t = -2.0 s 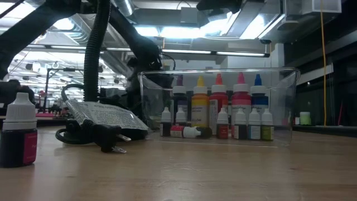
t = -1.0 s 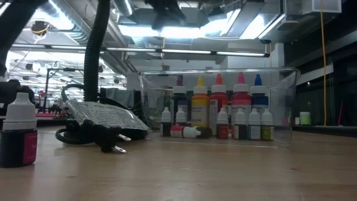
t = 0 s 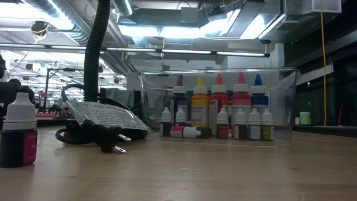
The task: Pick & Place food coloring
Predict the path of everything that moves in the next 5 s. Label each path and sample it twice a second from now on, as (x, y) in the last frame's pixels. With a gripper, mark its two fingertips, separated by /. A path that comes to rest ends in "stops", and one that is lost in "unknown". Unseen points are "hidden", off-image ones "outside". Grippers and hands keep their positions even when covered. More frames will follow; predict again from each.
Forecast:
small blue-label food coloring bottle: hidden hidden hidden hidden hidden hidden hidden hidden (197, 22) (201, 49) (206, 90)
robot's right gripper: outside outside outside outside outside outside outside outside outside (205, 47)/(206, 50) (205, 87)/(206, 89)

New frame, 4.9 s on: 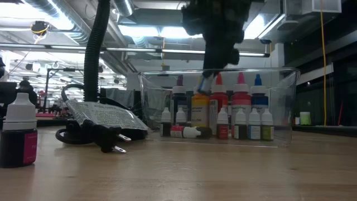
small blue-label food coloring bottle: (205, 84) (211, 115) (211, 122) stops
robot's right gripper: (206, 77)/(207, 80) (211, 115)/(212, 116) (211, 119)/(212, 120) (214, 117)/(215, 118) (198, 78)/(200, 80) (193, 27)/(196, 32) outside outside outside outside outside

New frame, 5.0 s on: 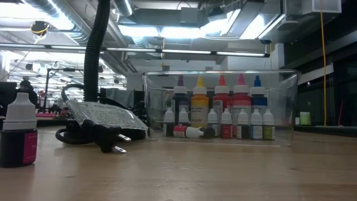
small pink-label food coloring bottle: (19, 132) (19, 132) (19, 132) (28, 132) (36, 132) hidden (41, 131) (46, 131) hidden hidden hidden
robot's left gripper: outside outside outside (2, 163)/(41, 166) (33, 160)/(73, 162) (40, 158)/(77, 161) (50, 158)/(66, 159) (58, 93)/(68, 90) outside outside outside

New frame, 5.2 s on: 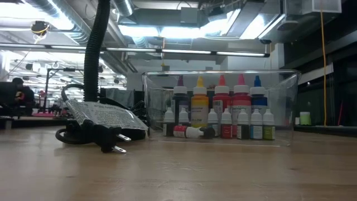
small pink-label food coloring bottle: hidden hidden hidden hidden (180, 1) (179, 1) (178, 1) hidden hidden (178, 7) (174, 9)
robot's left gripper: outside outside outside outside (169, 5)/(169, 2) (169, 6)/(169, 2) (169, 7)/(169, 4) (169, 7)/(169, 4) (160, 14)/(160, 0) (155, 3)/outside outside
robot's right gripper: outside outside outside outside outside/(176, 2) outside/(171, 3) outside/(171, 1) outside outside (180, 2)/(180, 6) (173, 6)/(173, 10)

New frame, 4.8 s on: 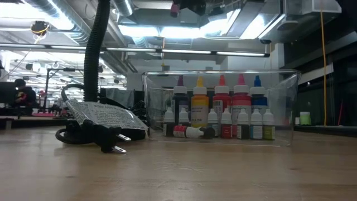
small pink-label food coloring bottle: (176, 7) (171, 11) (183, 23) (207, 39) (216, 41) (201, 57) (196, 79) (193, 97) (194, 100) (197, 94) (195, 95)
robot's left gripper: outside outside outside outside outside outside outside (84, 1)/outside outside (84, 0)/outside (85, 3)/outside
robot's right gripper: (175, 3)/(176, 7) (170, 8)/(170, 12) (173, 10)/(174, 13) (212, 46)/(212, 48) (210, 28)/(210, 31) (201, 52)/(200, 55) (194, 82)/(193, 84) (191, 99)/(191, 100) (192, 100)/(192, 101) (196, 91)/(195, 91) (197, 97)/(195, 97)

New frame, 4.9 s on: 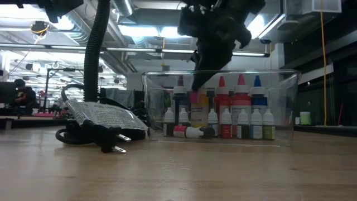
small pink-label food coloring bottle: (194, 93) (196, 105) (192, 114) (190, 114) (189, 122) hidden hidden hidden hidden hidden hidden
robot's left gripper: (85, 3)/outside (85, 1)/outside (85, 1)/outside (85, 1)/outside (85, 1)/outside (85, 1)/outside (85, 1)/outside (85, 1)/outside outside (93, 22)/(93, 7) (94, 24)/(94, 10)
robot's right gripper: (193, 90)/(192, 91) (197, 101)/(195, 102) (191, 113)/(189, 113) (190, 114)/(188, 114) (189, 114)/(186, 114) (191, 114)/(187, 114) (182, 62)/(181, 66) (194, 4)/(196, 10) (227, 23)/(230, 28) (247, 47)/(249, 52) (252, 62)/(254, 66)

